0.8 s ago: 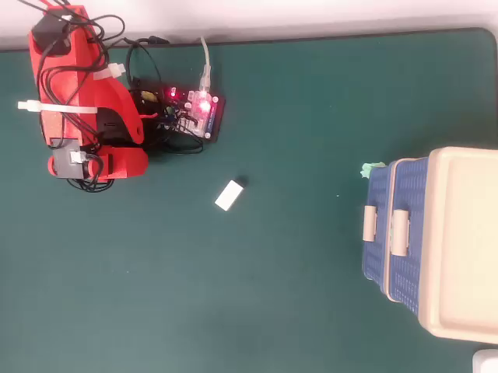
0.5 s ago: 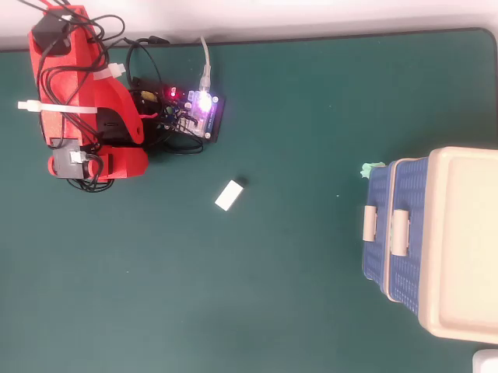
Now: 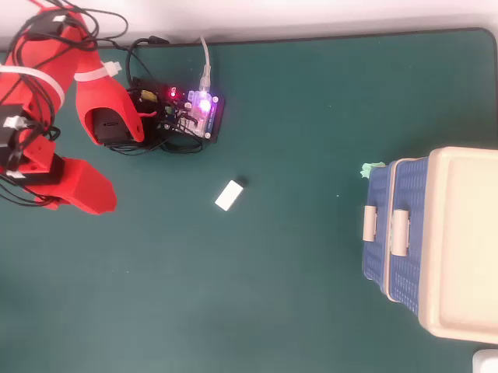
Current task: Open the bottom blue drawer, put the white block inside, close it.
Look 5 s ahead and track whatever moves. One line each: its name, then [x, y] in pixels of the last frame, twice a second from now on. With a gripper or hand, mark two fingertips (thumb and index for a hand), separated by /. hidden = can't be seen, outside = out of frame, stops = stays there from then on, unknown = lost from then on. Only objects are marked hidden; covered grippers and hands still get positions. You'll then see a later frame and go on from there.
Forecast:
white block: [229, 195] [229, 195] [229, 195] [229, 195] [229, 195] hidden hidden [229, 195] [227, 195] [224, 194] [264, 211]
blue drawer with beige handle: [410, 226] [410, 226] [410, 226] [410, 226] [412, 226] [373, 223] [350, 221] stops
red robot gripper: [114, 204]/[107, 204] [286, 232]/[280, 235] [348, 215]/[335, 222] [378, 220]/[364, 228] [381, 220]/[373, 224] [334, 218]/[328, 221] [287, 217]/[282, 219] [250, 207]/[238, 210] [235, 196]/[215, 198] [231, 197]/[216, 193] [274, 213]/[258, 208]
human hand: outside outside [14, 371]/[37, 360] [33, 355]/[64, 343] [45, 357]/[68, 353] outside outside outside outside outside outside

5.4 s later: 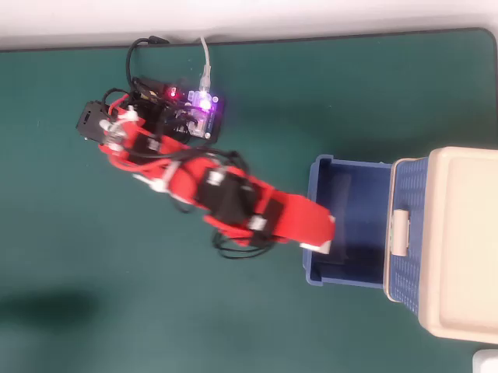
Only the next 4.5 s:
white block: [318, 234] [336, 217] [340, 209] [340, 209] hidden hidden hidden hidden hidden hidden
blue drawer with beige handle: [350, 221] [350, 221] [350, 221] [362, 222] [391, 225] [409, 226] stops
red robot gripper: [332, 233]/[313, 231] [328, 220]/[308, 219] [300, 218]/[287, 217] [316, 221]/[310, 221] [342, 225]/[336, 225] [291, 219]/[285, 218] [124, 197]/[117, 197] [146, 164]/[142, 166] stops

